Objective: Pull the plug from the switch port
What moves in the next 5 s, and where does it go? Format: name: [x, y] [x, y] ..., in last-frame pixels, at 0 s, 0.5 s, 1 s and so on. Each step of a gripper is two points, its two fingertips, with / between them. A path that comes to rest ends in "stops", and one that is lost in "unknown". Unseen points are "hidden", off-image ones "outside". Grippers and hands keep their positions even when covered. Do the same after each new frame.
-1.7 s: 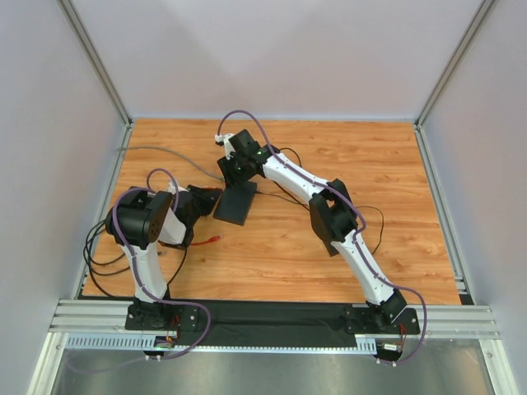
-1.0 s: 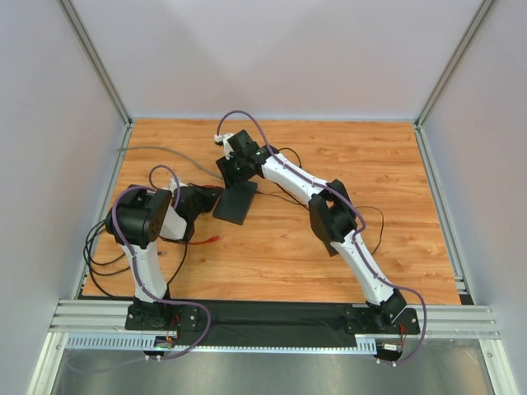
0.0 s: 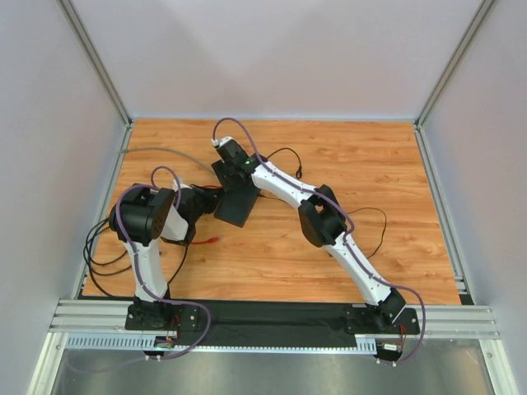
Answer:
black network switch: [237, 205] [236, 206] [239, 207] [240, 207] [244, 210] [250, 214] [250, 214] [250, 213] [247, 212] [241, 208] [238, 206]
red ethernet cable: [177, 218] [176, 218] [171, 217] [152, 223] [150, 231] [151, 237] stops
grey ethernet cable: [175, 156] [175, 157] [177, 158] [178, 158] [182, 160] [188, 162] [189, 162] [189, 162] [186, 162] [172, 165] [166, 167]
robot's left gripper: [223, 190]/[224, 190] [221, 192]/[221, 192] [206, 191]/[206, 191] [177, 185]/[177, 185] [165, 207]/[168, 201] [190, 195]/[194, 190] [211, 182]/[215, 179] [221, 183]/[223, 181] [224, 183]/[226, 180] [223, 183]/[224, 181] [216, 195]/[218, 192]
robot's right gripper: [228, 186]/[244, 177] [226, 188]/[241, 177] [227, 191]/[242, 180] [228, 191]/[243, 180] [228, 191]/[243, 180] [236, 198]/[255, 186] [245, 190]/[268, 182] [260, 204]/[280, 204] [256, 200]/[273, 202] [240, 188]/[256, 189] [242, 189]/[257, 189]

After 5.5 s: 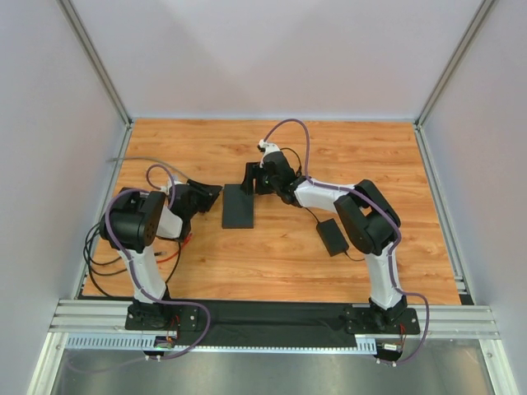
robot's right gripper: [241, 186]/[257, 184] [240, 187]/[255, 185] [240, 186]/[254, 185] [240, 186]/[253, 184] [232, 189]/[254, 182] [224, 198]/[244, 185] [224, 197]/[243, 185] [227, 192]/[247, 183] stops

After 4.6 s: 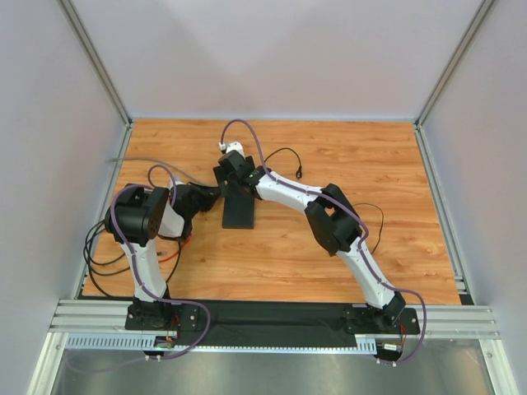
robot's right gripper: [228, 189]/[248, 182] [227, 189]/[248, 183] [226, 189]/[247, 184] [230, 187]/[250, 184] [230, 187]/[250, 184] [230, 188]/[250, 184] [230, 188]/[250, 184] [230, 188]/[250, 184] [230, 189]/[251, 181] [224, 198]/[246, 185] [223, 199]/[243, 186]

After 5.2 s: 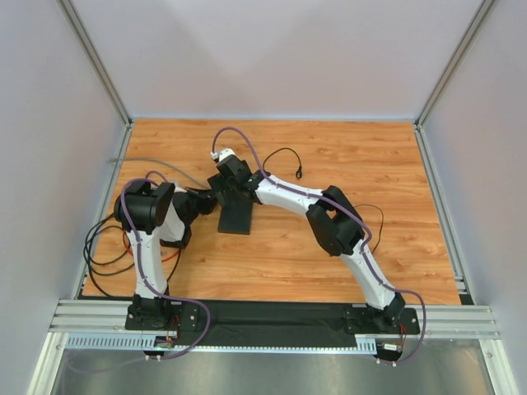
black network switch: [236, 211] [236, 212] [239, 214] [244, 218] [247, 220] [247, 220] [247, 219] [246, 219] [239, 215] [234, 211] [234, 211]
grey ethernet cable: [166, 168] [166, 168] [166, 168] [164, 166] [156, 156] [164, 165] [167, 168] stops
robot's left gripper: [223, 191]/[223, 191] [222, 191]/[222, 191] [220, 193]/[220, 193] [212, 190]/[212, 190] [192, 171]/[193, 170] [186, 188]/[192, 180] [201, 186]/[207, 181] [202, 185]/[207, 180] [202, 185]/[207, 181] [209, 184]/[212, 182] [228, 185]/[232, 183]
robot's right gripper: [223, 198]/[244, 187] [224, 197]/[245, 187] [224, 197]/[246, 188] [234, 196]/[257, 188] [237, 199]/[259, 190] [247, 192]/[271, 184] [260, 207]/[280, 208] [251, 209]/[268, 212] [241, 205]/[258, 206] [231, 193]/[248, 192] [250, 194]/[260, 197]

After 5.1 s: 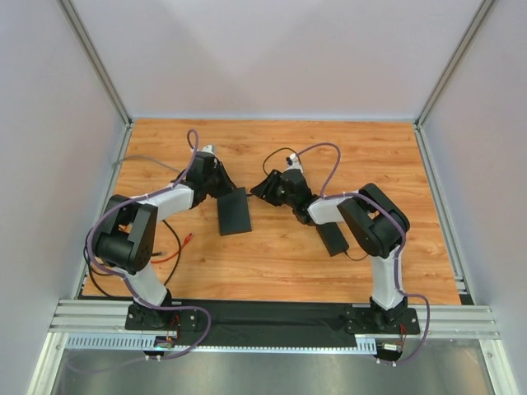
robot's right gripper: [251, 190]/[257, 193] [250, 193]/[255, 198] [247, 192]/[251, 197] [248, 191]/[251, 195] [248, 192]/[249, 193] [250, 191]/[250, 192] [254, 191]/[254, 191] [257, 190]/[257, 191] [258, 190]/[258, 191] [273, 187]/[273, 188] [281, 187]/[281, 188]

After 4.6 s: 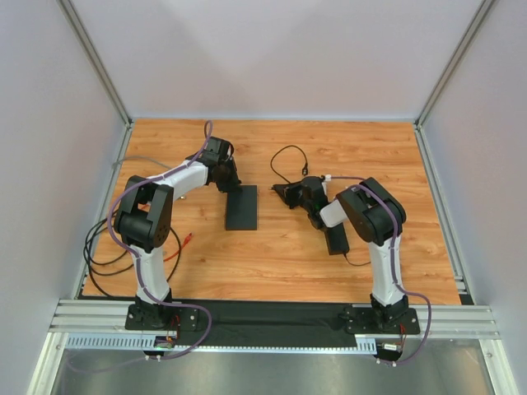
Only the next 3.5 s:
black network switch: [241, 207] [241, 207] [241, 207] [241, 207] [256, 204] [271, 201] [277, 199] [278, 199]
robot's left gripper: [240, 190]/[240, 190] [235, 198]/[235, 198] [227, 200]/[227, 200] [220, 201]/[220, 201] [223, 220]/[223, 220] [256, 219]/[256, 219] [267, 207]/[267, 207] [238, 227]/[250, 226]
robot's right gripper: [275, 186]/[275, 187] [288, 183]/[288, 184] [316, 183]/[317, 184] [309, 182]/[319, 189] [288, 182]/[300, 186] [294, 181]/[305, 185] [313, 176]/[325, 182] [287, 214]/[305, 214]

